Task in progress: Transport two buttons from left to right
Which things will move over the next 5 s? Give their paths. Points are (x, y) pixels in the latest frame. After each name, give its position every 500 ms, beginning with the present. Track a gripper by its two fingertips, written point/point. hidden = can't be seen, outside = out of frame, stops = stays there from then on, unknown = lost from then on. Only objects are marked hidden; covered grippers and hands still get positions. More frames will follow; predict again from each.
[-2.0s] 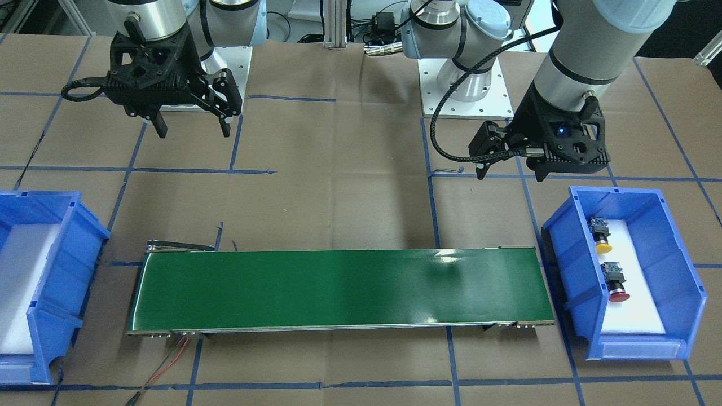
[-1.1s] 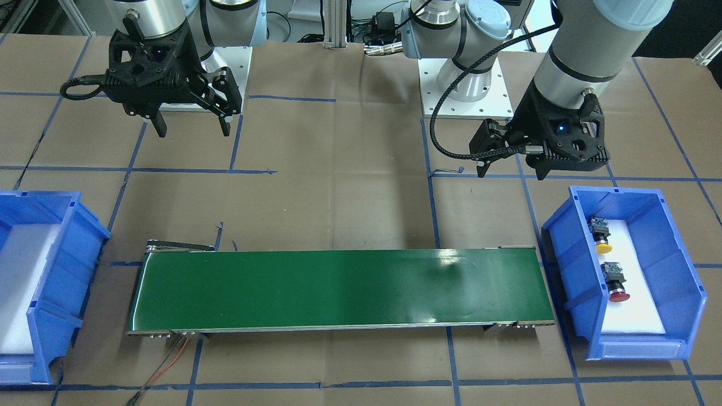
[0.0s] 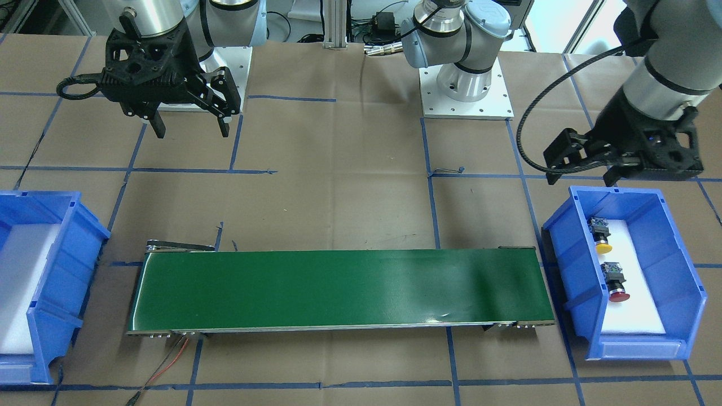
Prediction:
robot's left gripper: (602, 183)/(550, 181) (669, 176)/(620, 172) (675, 176)/(631, 173) (666, 196)/(623, 193) (645, 212)/(604, 210) (638, 220)/(598, 218) (627, 229)/(589, 227) (619, 234)/(582, 233) (613, 236)/(583, 235) (608, 239)/(590, 238) (618, 240)/(602, 239)

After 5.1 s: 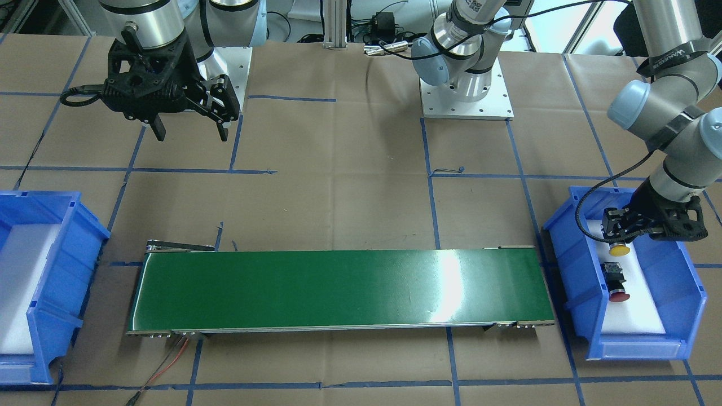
yellow push button: (616, 236) (620, 233) (623, 229) (612, 231) (529, 253) (498, 266) (483, 275) (469, 283) (456, 283) (444, 283) (432, 283)
robot's left gripper: (623, 240)/(606, 240) (648, 226)/(630, 226) (664, 215)/(645, 214) (616, 232)/(597, 233) (534, 251)/(515, 252) (495, 277)/(476, 279) (485, 279)/(467, 281) (490, 278)/(464, 281) (514, 263)/(469, 268) (531, 216)/(481, 220) (578, 208)/(528, 212)

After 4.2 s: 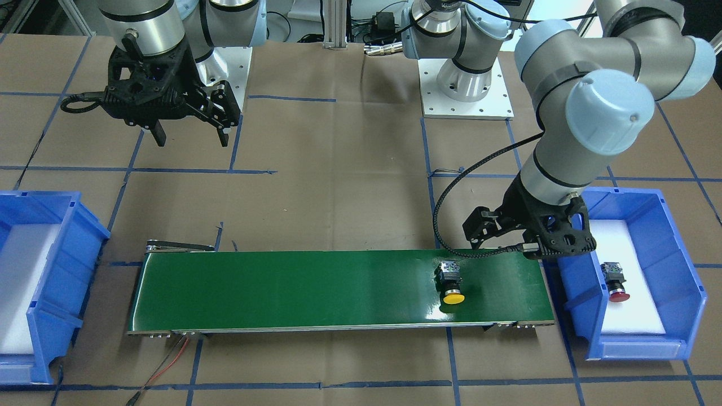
yellow push button: (450, 283) (438, 283) (427, 283) (415, 283) (404, 284) (392, 284) (381, 284) (370, 284) (360, 284) (350, 284) (339, 285)
robot's left gripper: (522, 242)/(475, 247) (541, 205)/(491, 209) (615, 210)/(565, 213) (671, 203)/(622, 204) (685, 204)/(638, 203) (681, 226)/(636, 225) (663, 254)/(621, 253) (642, 267)/(602, 267) (638, 275)/(599, 275) (629, 278)/(602, 278) (626, 282)/(608, 283)

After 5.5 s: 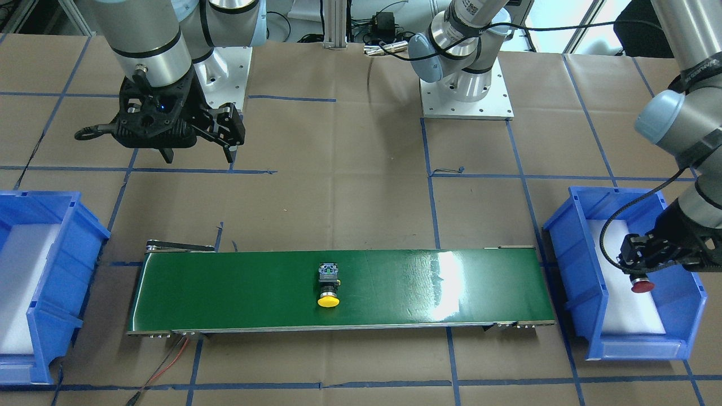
yellow push button: (328, 285) (317, 285) (306, 285) (295, 285) (284, 286) (272, 286) (261, 286) (250, 286) (237, 287) (213, 288) (140, 279)
red push button: (637, 272) (663, 249) (617, 250) (560, 254) (523, 266) (506, 276) (496, 279) (484, 279) (473, 279) (462, 279) (452, 279)
robot's left gripper: (643, 268)/(624, 268) (671, 243)/(651, 242) (650, 247)/(630, 247) (575, 248)/(554, 249) (525, 257)/(505, 259) (515, 269)/(496, 271) (523, 269)/(492, 272) (549, 251)/(503, 255) (548, 208)/(496, 208) (540, 185)/(487, 184) (540, 182)/(487, 181)
robot's right gripper: (229, 160)/(173, 160) (232, 199)/(177, 199) (237, 238)/(184, 238) (242, 258)/(191, 259) (244, 273)/(194, 274) (253, 283)/(205, 285) (259, 283)/(212, 286) (260, 282)/(214, 284) (258, 281)/(214, 283) (231, 286)/(209, 286) (170, 280)/(147, 279)

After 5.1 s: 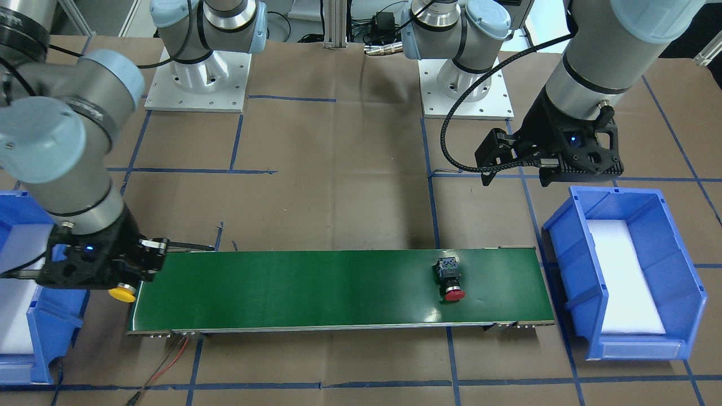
yellow push button: (126, 277) hidden hidden (24, 255) (29, 256) (38, 257) stops
red push button: (450, 279) (439, 279) (429, 280) (418, 280) (407, 280) (396, 281) (384, 281) (372, 281) (360, 281) (349, 281) (338, 281)
robot's right gripper: (149, 275)/(125, 275) (8, 250)/outside (0, 248)/outside (32, 252)/(9, 256) (50, 254)/(30, 259) (56, 255)/(33, 259) (54, 251)/(3, 260) (28, 242)/outside (28, 233)/outside (122, 232)/(64, 230) (194, 220)/(136, 217)

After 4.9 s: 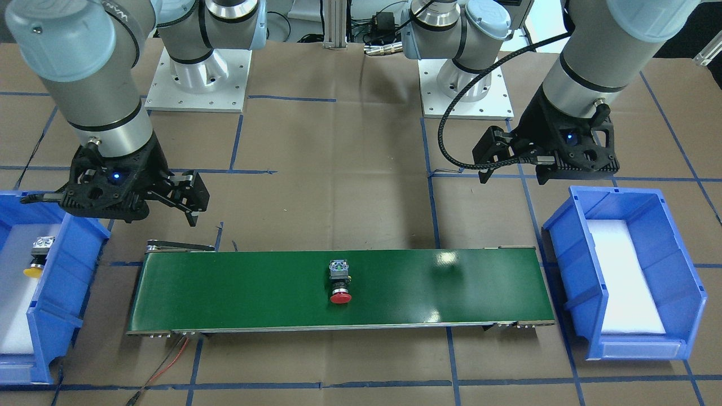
red push button: (340, 281) (328, 282) (316, 282) (304, 282) (293, 282) (282, 282) (270, 283) (258, 283) (245, 283) (234, 284) (199, 283)
robot's right gripper: (191, 221)/(132, 218) (205, 218)/(147, 215) (205, 218)/(148, 216) (205, 221)/(148, 219) (206, 230)/(149, 227) (223, 241)/(171, 239) (241, 257)/(192, 255) (260, 269)/(212, 270) (263, 274)/(217, 274) (259, 277)/(218, 277) (229, 280)/(209, 279)

